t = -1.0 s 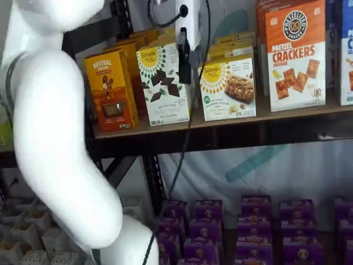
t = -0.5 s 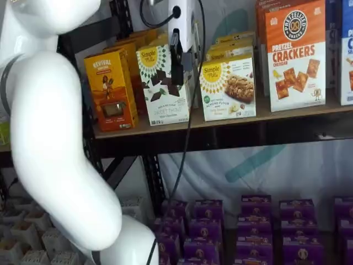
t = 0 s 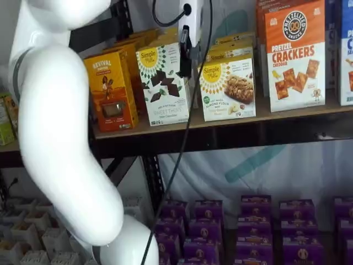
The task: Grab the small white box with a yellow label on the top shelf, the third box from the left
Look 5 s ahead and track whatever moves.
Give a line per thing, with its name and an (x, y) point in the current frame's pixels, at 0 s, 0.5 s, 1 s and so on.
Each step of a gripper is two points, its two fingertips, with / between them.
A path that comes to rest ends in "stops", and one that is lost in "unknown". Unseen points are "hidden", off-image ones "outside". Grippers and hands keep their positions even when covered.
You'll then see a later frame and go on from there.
white and yellow almond flour bar box: (227, 88) (227, 88) (227, 88) (227, 88) (227, 88) (227, 88) (227, 88) (227, 88) (225, 89) (220, 91) (213, 93)
gripper: (186, 75)/(194, 58) (197, 77)/(203, 60) (204, 79)/(209, 62) (208, 81)/(213, 68) (212, 87)/(216, 73) (212, 85)/(216, 74) (212, 84)/(215, 75) (212, 84)/(214, 78) (213, 85)/(214, 80) (206, 83)/(208, 79) (195, 90)/(197, 85)

